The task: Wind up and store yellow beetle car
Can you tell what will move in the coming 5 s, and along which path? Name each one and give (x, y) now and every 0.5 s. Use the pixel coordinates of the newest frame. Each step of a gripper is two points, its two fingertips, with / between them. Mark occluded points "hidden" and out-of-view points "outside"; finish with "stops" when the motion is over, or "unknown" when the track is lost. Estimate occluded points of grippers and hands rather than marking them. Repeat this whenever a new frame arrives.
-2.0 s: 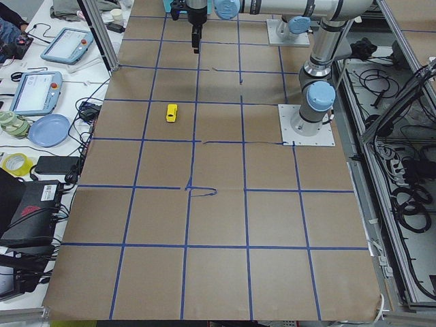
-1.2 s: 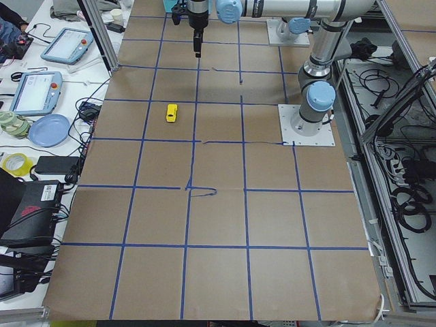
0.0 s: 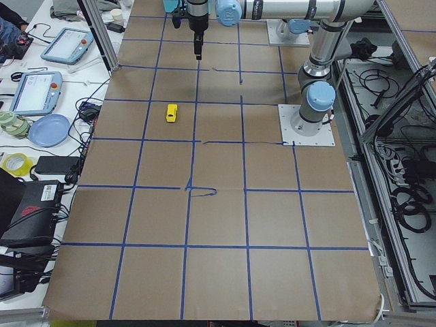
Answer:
robot's left gripper: (199, 60)/(201, 47) (200, 60)/(201, 47) (199, 61)/(200, 48) (192, 75)/(187, 61) (190, 91)/(176, 81) (183, 100)/(165, 95) (180, 107)/(162, 105) (180, 112)/(162, 111) (180, 113)/(163, 112) (179, 113)/(164, 112) (175, 110)/(166, 109)

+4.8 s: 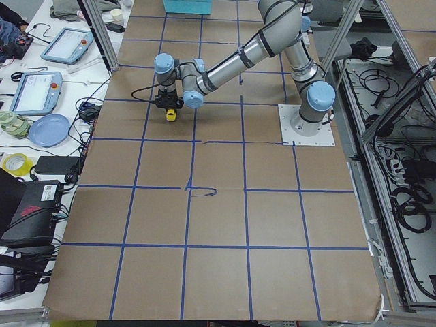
yellow beetle toy car: (172, 113) (172, 101) (173, 88) (176, 88) (173, 93) (170, 98) (168, 106) (167, 114) (165, 122) (165, 132) (165, 143)
robot's left gripper: (176, 112)/(168, 112) (172, 103)/(164, 102) (176, 86)/(169, 86) (180, 86)/(173, 86) (180, 91)/(172, 91) (175, 96)/(167, 96) (173, 103)/(165, 102) (171, 112)/(163, 111) (170, 121)/(162, 121) (170, 133)/(161, 132) (170, 142)/(162, 141)

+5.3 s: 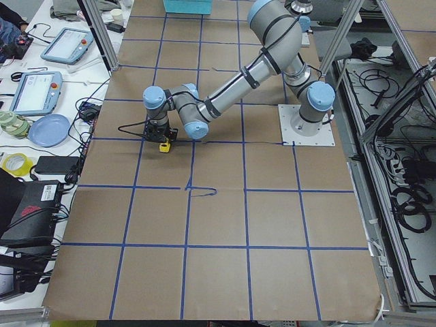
yellow beetle toy car: (166, 144) (172, 114) hidden hidden (190, 18) hidden hidden hidden hidden hidden hidden
robot's left gripper: (169, 142)/(160, 141) (170, 132)/(151, 128) (170, 125)/(154, 116) (168, 99)/(160, 86) (170, 74)/(168, 60) (178, 69)/(179, 55) (192, 65)/(194, 51) (197, 66)/(199, 52) stops
robot's right gripper: outside outside outside outside outside outside outside outside (192, 10)/(179, 10) (195, 14)/(182, 14) (197, 17)/(184, 17)

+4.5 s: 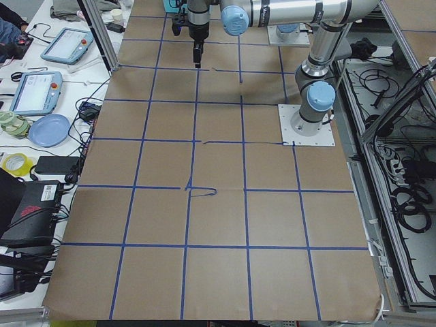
robot's right gripper: (195, 14)/(182, 14) (197, 17)/(184, 17) (198, 19)/(185, 19) (197, 20)/(188, 21) (195, 17)/(189, 17) (192, 8)/(185, 7) (192, 2)/(185, 1) outside outside outside outside

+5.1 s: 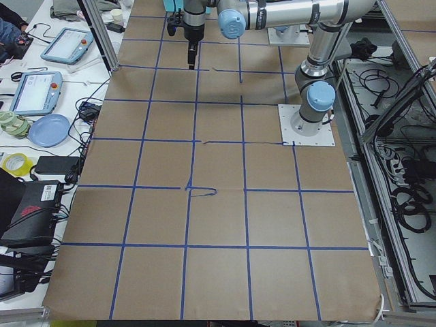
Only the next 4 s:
robot's right gripper: outside outside/(192, 1) outside/(193, 2) outside outside outside outside outside outside

